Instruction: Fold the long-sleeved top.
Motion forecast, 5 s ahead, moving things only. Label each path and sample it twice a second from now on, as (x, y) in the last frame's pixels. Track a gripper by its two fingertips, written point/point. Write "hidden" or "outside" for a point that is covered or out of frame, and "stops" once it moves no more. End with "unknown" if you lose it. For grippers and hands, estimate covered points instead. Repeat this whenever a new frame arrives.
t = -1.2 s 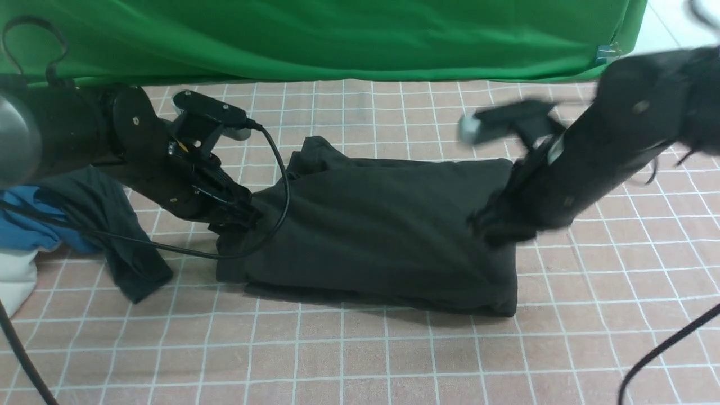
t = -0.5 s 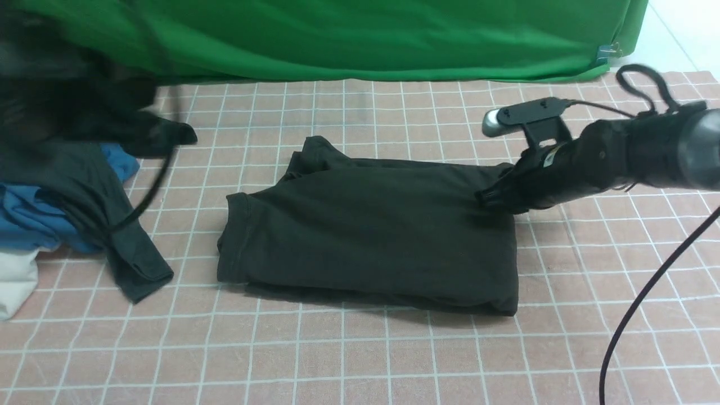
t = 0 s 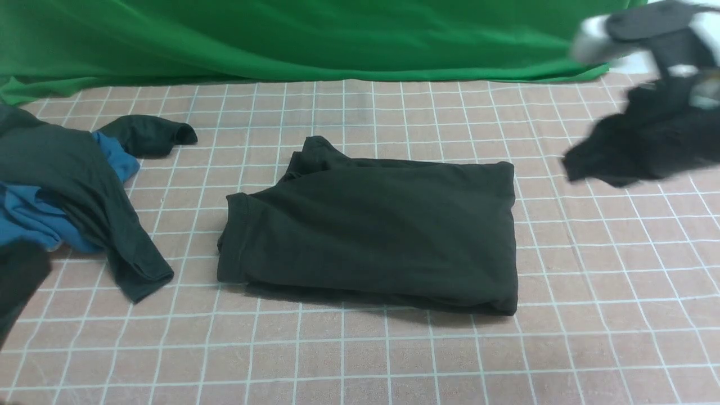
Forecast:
robot's left gripper: (34, 252)/(37, 253) (16, 285)/(18, 287) (15, 285)/(18, 287) (15, 285)/(18, 287) (15, 286)/(18, 287) (15, 286)/(18, 287) (15, 286)/(18, 287) (9, 306)/(12, 306) (40, 339)/(43, 340) stops
robot's right gripper: (570, 162)/(574, 161) outside outside outside outside outside outside outside stops

